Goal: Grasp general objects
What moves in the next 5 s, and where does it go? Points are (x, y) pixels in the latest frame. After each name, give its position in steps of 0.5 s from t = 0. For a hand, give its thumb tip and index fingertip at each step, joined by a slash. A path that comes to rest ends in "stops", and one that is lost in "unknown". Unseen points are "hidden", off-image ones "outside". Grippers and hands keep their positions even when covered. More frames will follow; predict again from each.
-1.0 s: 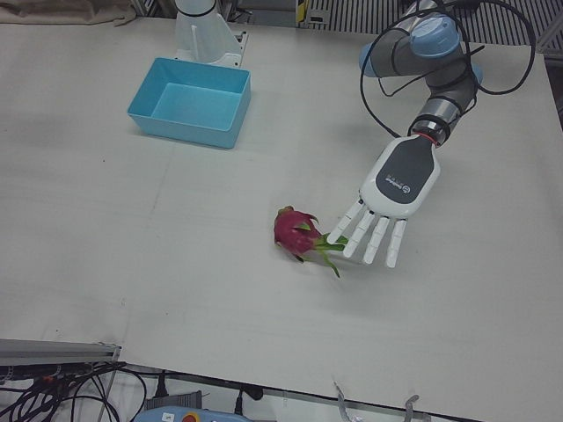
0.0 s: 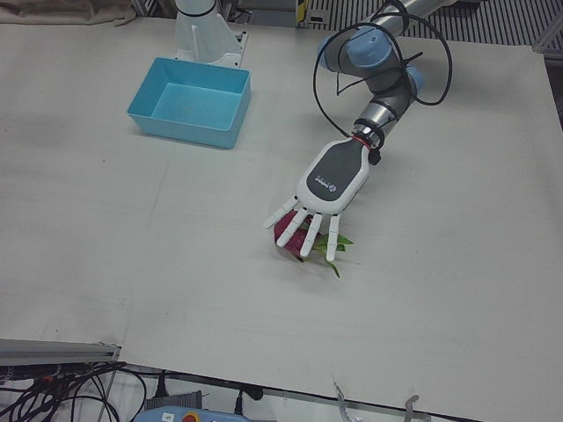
pink dragon fruit: (304, 236) (304, 236) (304, 236) (304, 236) (304, 236) (304, 237) (305, 237) (304, 235) (296, 226) (283, 213) (253, 184)
white five-fingered robot hand: (311, 193)/(266, 226) (301, 196)/(254, 229) (290, 199)/(243, 232) (287, 203)/(239, 239) (302, 211)/(255, 253) (307, 214)/(266, 254) (309, 215)/(277, 253) (308, 213)/(282, 249) (300, 205)/(274, 240) (288, 193)/(262, 228) (262, 170)/(233, 203)

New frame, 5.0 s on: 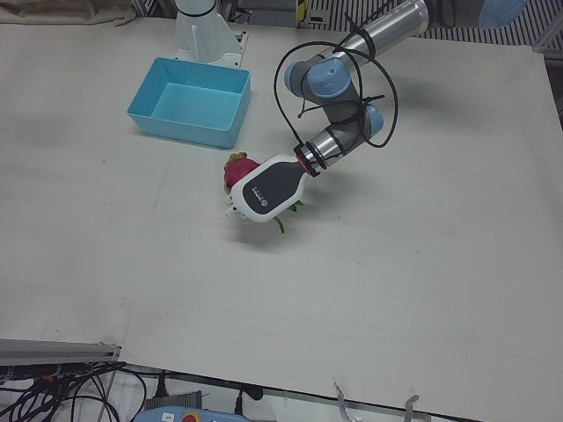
pink dragon fruit: (252, 183) (231, 146) (217, 110) (204, 73) (199, 70) (199, 84) (198, 99) (198, 104) stops
white five-fingered robot hand: (260, 169)/(231, 201) (243, 128)/(210, 163) (230, 93)/(194, 126) (218, 59)/(178, 89) (212, 44)/(161, 72) (210, 39)/(143, 67) (207, 35)/(125, 62) (269, 89)/(207, 131) (357, 168)/(330, 230) (417, 202)/(423, 275) (459, 208)/(497, 286)

